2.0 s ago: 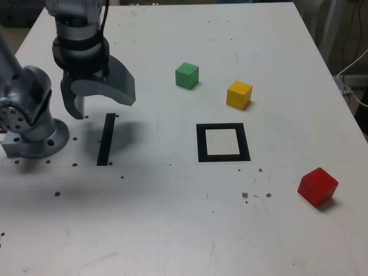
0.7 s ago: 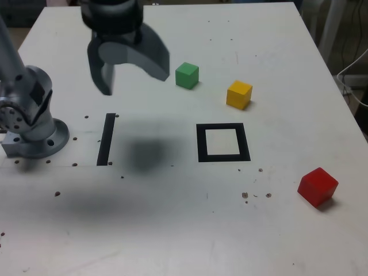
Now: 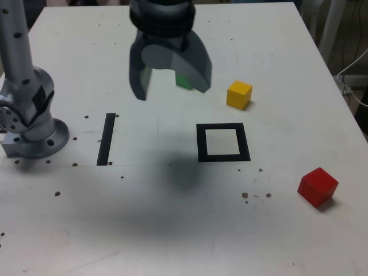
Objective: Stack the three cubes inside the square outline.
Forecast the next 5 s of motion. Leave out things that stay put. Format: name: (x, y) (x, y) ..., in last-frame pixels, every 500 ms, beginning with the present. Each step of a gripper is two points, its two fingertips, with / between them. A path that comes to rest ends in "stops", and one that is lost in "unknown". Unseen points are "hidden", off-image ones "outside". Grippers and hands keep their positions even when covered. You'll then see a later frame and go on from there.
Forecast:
red cube: (317, 187) (317, 187) (317, 187) (317, 187) (317, 187) (317, 187) (317, 187) (317, 187) (316, 186) (309, 178) (303, 174)
gripper: (202, 102)/(148, 91) (238, 118)/(180, 107) (284, 131)/(223, 119) (308, 166)/(250, 135) (319, 180)/(271, 136) (347, 207)/(299, 159) (336, 204)/(296, 159) (338, 201)/(301, 161) (333, 200)/(300, 166) (322, 189)/(301, 167) (312, 182)/(299, 170)

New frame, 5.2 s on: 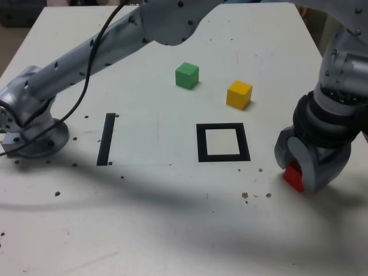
red cube: (302, 173) (268, 134) (237, 110) (217, 112) (216, 120) (219, 128) (219, 134) stops
gripper: (309, 180)/(298, 169) (275, 139)/(265, 132) (241, 110)/(229, 106) (219, 110)/(207, 108) (219, 125)/(207, 124) (223, 130)/(211, 129) (228, 136)/(210, 133) (252, 142)/(206, 134) (250, 138)/(203, 129) (243, 128)/(195, 118) (248, 110)/(199, 95)

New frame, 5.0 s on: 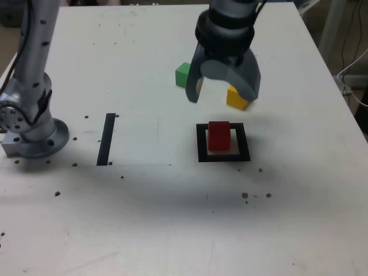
yellow cube: (239, 95) (239, 95) (239, 95) (239, 95) (239, 95) (237, 95) (232, 92) (226, 87) (215, 89) (209, 99) (213, 104)
gripper: (248, 110)/(199, 95) (246, 98)/(200, 80) (256, 93)/(213, 75) (259, 108)/(222, 92) (253, 103)/(226, 92) (246, 97)/(232, 92) (236, 92)/(228, 89) (235, 77)/(227, 74) (213, 87)/(204, 84) (215, 98)/(206, 97) (215, 104)/(205, 103)

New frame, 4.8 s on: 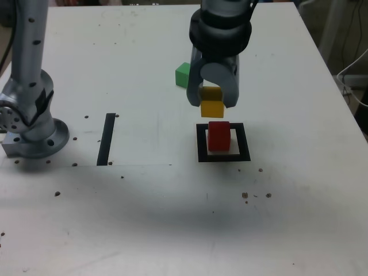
yellow cube: (212, 102) (213, 108) (216, 114) (218, 117) stops
gripper: (215, 100)/(205, 99) (216, 109)/(206, 107) (221, 113)/(210, 111) (223, 114)/(210, 112) (226, 118)/(211, 116) (255, 121)/(205, 114) (253, 114)/(201, 105) (247, 100)/(193, 92) (201, 75)/(152, 62) (198, 57)/(154, 40) (203, 70)/(165, 55)

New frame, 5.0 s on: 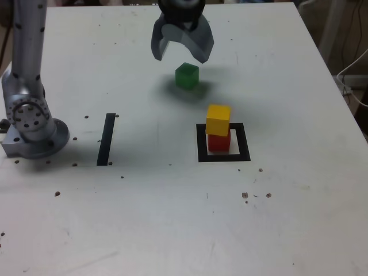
green cube: (187, 76) (187, 76) (187, 76) (186, 76) (183, 78) (189, 64) (191, 72) (199, 82) (207, 92) (211, 98) (213, 100)
gripper: (203, 70)/(165, 55) (201, 78)/(168, 63) (196, 82)/(175, 72) (188, 81)/(176, 75) (185, 79)/(179, 76) (191, 66)/(185, 63) (193, 73)/(185, 71) (200, 85)/(192, 82) (211, 95)/(202, 93) (214, 101)/(203, 98) (218, 101)/(205, 97)

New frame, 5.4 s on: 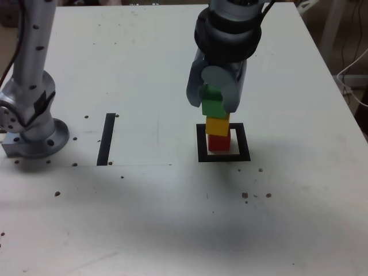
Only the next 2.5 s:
gripper: (227, 105)/(207, 100) (248, 108)/(207, 96) (257, 106)/(204, 91) (251, 103)/(198, 88) (221, 93)/(166, 79) (190, 102)/(137, 97)

